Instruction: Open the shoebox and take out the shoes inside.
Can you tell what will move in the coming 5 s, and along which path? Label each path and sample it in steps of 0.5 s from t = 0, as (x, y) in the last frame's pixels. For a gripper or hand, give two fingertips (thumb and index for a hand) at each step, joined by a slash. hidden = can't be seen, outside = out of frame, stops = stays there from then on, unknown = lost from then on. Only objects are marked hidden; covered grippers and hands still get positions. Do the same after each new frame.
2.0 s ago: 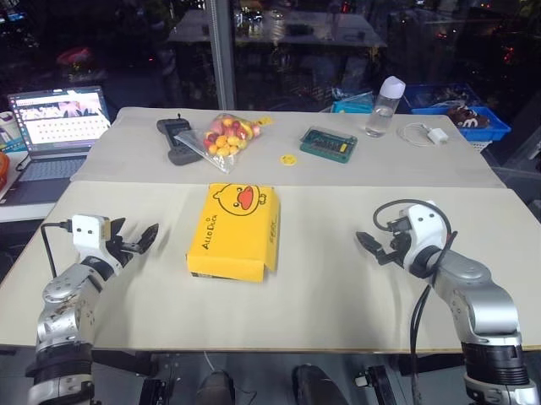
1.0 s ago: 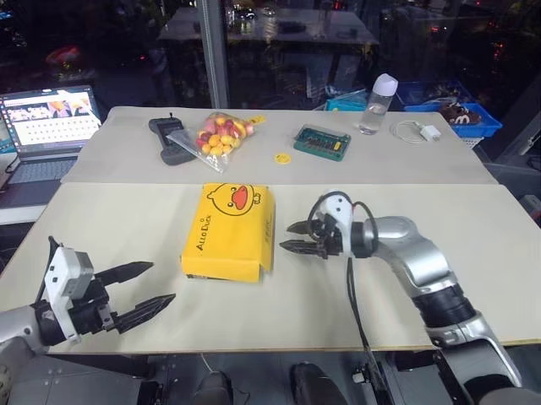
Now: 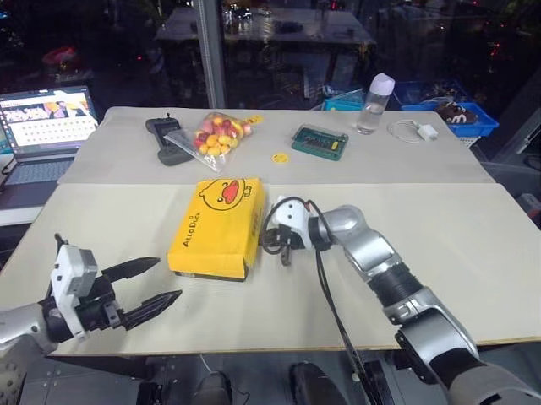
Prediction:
shoebox with yellow lid: (217, 229) (173, 219) (184, 231) (184, 231) (184, 231) (184, 231) (184, 231) (181, 230) (168, 230) (174, 230) (173, 231)
green shoe with white sole: hidden (222, 231) (217, 230) (219, 230) (220, 230) (220, 230) (220, 230) (213, 231) (192, 209) (220, 152) (281, 172)
green shoe with white sole: hidden (198, 229) (192, 229) (194, 229) (194, 229) (194, 229) (195, 229) (191, 228) (181, 228) (189, 229) (188, 230)
left gripper: (161, 259)/(183, 290) (177, 253)/(199, 285) (155, 242)/(178, 273) (151, 254)/(179, 279) (152, 255)/(185, 279) (158, 246)/(192, 268) (157, 253)/(189, 276) (156, 258)/(188, 281) (156, 257)/(186, 282) (160, 253)/(189, 278) (164, 250)/(193, 274)
right gripper: (249, 240)/(251, 234) (125, 52)/(122, 44) (212, 177)/(215, 172) (195, 214)/(189, 204) (205, 229)/(191, 218) (218, 231)/(200, 219) (221, 240)/(204, 235) (218, 239)/(211, 236) (201, 214)/(195, 208) (224, 166)/(220, 151) (279, 183)/(278, 171)
human hand: outside outside outside outside outside outside (5, 176)/(14, 182) (7, 188)/(18, 197) (4, 178)/(13, 184) (9, 173)/(20, 181) (6, 181)/(14, 187)

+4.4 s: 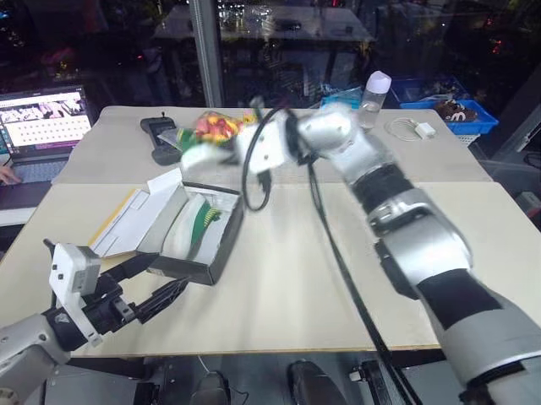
green shoe with white sole: (208, 148) (268, 168) (329, 189) (367, 200) (372, 200) stops
left gripper: (159, 254)/(188, 278) (163, 250)/(192, 275) (167, 247)/(196, 271) (168, 245)/(197, 268) (154, 249)/(185, 270) (120, 269)/(156, 284) (98, 270)/(138, 285) (94, 267)/(136, 283) (105, 261)/(145, 278) (106, 259)/(146, 275) (112, 258)/(152, 273)
right gripper: (213, 162)/(209, 147) (268, 180)/(267, 167) (324, 197)/(325, 186) (318, 195)/(322, 175) (220, 187)/(218, 152) (190, 224)/(173, 208) (182, 236)/(162, 228) (185, 239)/(165, 235) (199, 230)/(182, 223) (199, 235)/(180, 231) (190, 237)/(178, 230)
human hand: (10, 171)/(21, 180) (7, 179)/(15, 186) (3, 187)/(9, 192) (1, 187)/(7, 192) (2, 177)/(10, 181) (3, 175)/(12, 179) (4, 183)/(12, 189) (5, 175)/(15, 180) (3, 170)/(12, 175) (3, 181)/(11, 190) (6, 183)/(16, 193)

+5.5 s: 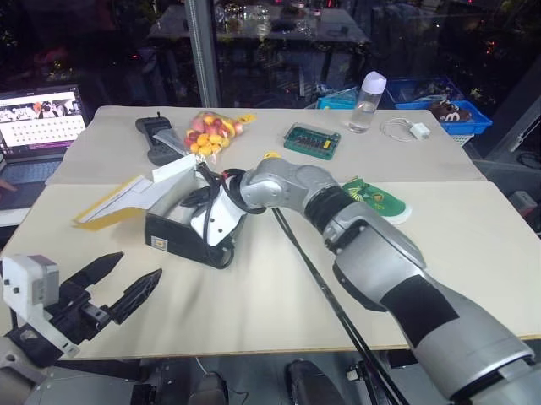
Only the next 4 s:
shoebox with yellow lid: (176, 211) (186, 219) (190, 222) (192, 223) (195, 222) (200, 221) (202, 221) stops
green shoe with white sole: (373, 201) (373, 201) (373, 201) (373, 201) (377, 201) (384, 202) stops
green shoe with white sole: (194, 211) (210, 221) (205, 215) (210, 171) (275, 157) (378, 182) (385, 201) (369, 217) (352, 234)
left gripper: (123, 252)/(162, 269) (128, 252)/(166, 268) (132, 251)/(169, 268) (135, 246)/(172, 264) (156, 243)/(189, 267) (182, 239)/(211, 272) (193, 237)/(219, 273) (201, 234)/(224, 272) (208, 232)/(228, 271)
right gripper: (188, 213)/(180, 204) (202, 232)/(195, 226) (201, 221)/(194, 213) (205, 172)/(198, 159) (278, 157)/(276, 142) (394, 193)/(398, 178) (401, 214)/(407, 201) (381, 230)/(388, 220) (361, 246)/(369, 239)
human hand: (4, 183)/(16, 189) (6, 180)/(20, 185) (6, 181)/(20, 186) (7, 182)/(22, 188) (14, 180)/(31, 186) (27, 178)/(47, 184) (26, 180)/(44, 186) (21, 182)/(37, 189) (17, 185)/(30, 192)

